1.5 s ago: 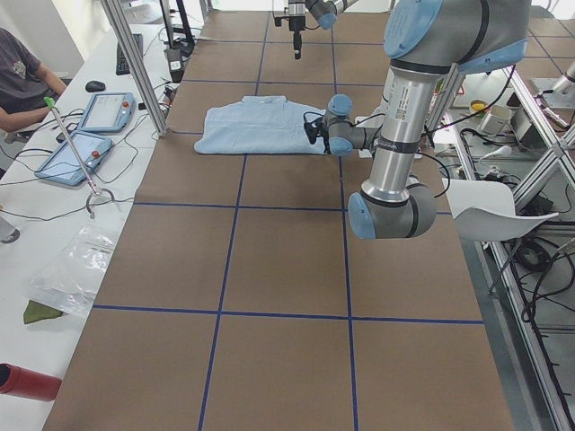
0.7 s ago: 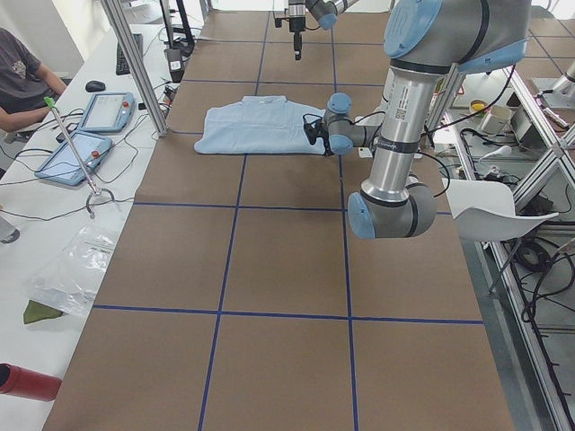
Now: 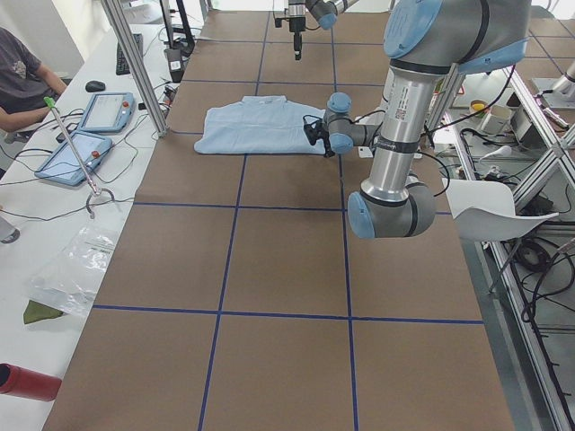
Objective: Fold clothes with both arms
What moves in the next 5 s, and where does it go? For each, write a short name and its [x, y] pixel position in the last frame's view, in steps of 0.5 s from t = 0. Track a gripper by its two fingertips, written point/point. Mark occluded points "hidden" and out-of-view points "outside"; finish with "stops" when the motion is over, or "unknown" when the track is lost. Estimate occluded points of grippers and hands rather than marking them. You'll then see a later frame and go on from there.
robot's left gripper: [325, 156]/[318, 140] [325, 154]/[318, 140] [324, 152]/[319, 140] [324, 153]/[319, 142] [324, 153]/[319, 143] [322, 149]/[321, 147] [321, 143]/[321, 143] stops
robot's right gripper: [297, 61]/[299, 60] [297, 61]/[299, 59] [298, 61]/[299, 59] [298, 61]/[299, 59] [298, 61]/[299, 59] [298, 61]/[299, 59] [298, 61]/[299, 60] [305, 76]/[309, 73] [308, 91]/[313, 84] [317, 109]/[325, 100] [316, 115]/[326, 107]

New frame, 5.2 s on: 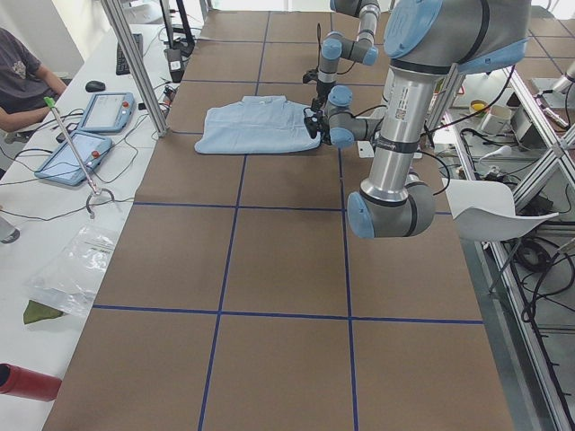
light blue shirt: [261, 127] [261, 127] [261, 127] [261, 127] [261, 127] [262, 126] [262, 126] [277, 126] [291, 127] [297, 129] [290, 130]
robot's left gripper: [322, 142]/[321, 141] [322, 142]/[322, 142] [322, 142]/[322, 142] [321, 143]/[321, 142] [321, 143]/[321, 143] [321, 144]/[321, 143] [324, 138]/[324, 138] [336, 126]/[335, 125] [354, 114]/[353, 114] [355, 113]/[355, 113] [320, 119]/[320, 118]
robot's right gripper: [315, 118]/[325, 110] [315, 120]/[325, 112] [316, 120]/[327, 111] [318, 120]/[327, 113] [322, 119]/[325, 116] [322, 115]/[322, 115] [322, 107]/[323, 107] [331, 99]/[331, 99] [345, 87]/[345, 87] [334, 84]/[334, 84] [305, 85]/[305, 85]

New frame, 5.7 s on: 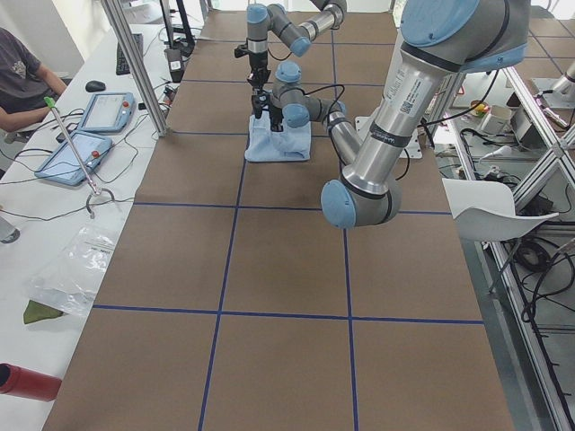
robot's left gripper: [273, 131]/[273, 131] [261, 137]/[261, 137] [254, 139]/[254, 139] [249, 145]/[249, 145] [246, 149]/[244, 139] [241, 162]/[237, 143] [242, 183]/[241, 162] [238, 229]/[246, 206] [239, 294]/[252, 265] [247, 332]/[259, 300] [250, 328]/[260, 297]
robot's right gripper: [261, 96]/[261, 95] [248, 104]/[248, 104] [248, 111]/[248, 111] [248, 114]/[249, 113] [240, 113]/[250, 107] [235, 102]/[245, 95] [240, 67]/[245, 58] [253, 31]/[252, 22] [271, 13]/[269, 6] [279, 9]/[277, 2] [285, 11]/[284, 5]

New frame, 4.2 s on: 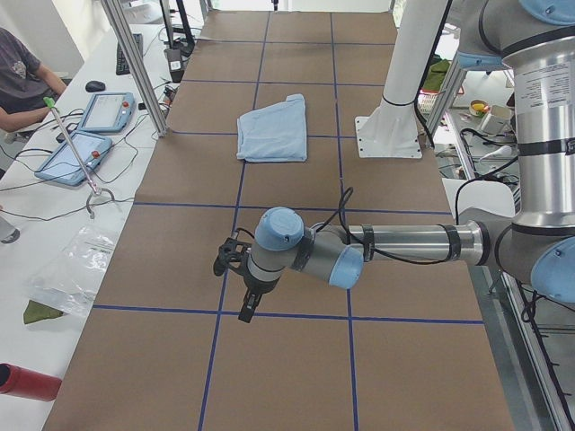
robot's left gripper: [245, 316]/[258, 286] [247, 334]/[258, 302] [256, 323]/[264, 290] [262, 320]/[268, 288] stops
robot's right gripper: [276, 11]/[274, 4] [282, 9]/[281, 2] [286, 12]/[287, 6] [288, 13]/[289, 7] [289, 9]/[291, 3] [288, 7]/[291, 1] [288, 8]/[291, 2] [288, 10]/[290, 3] stops

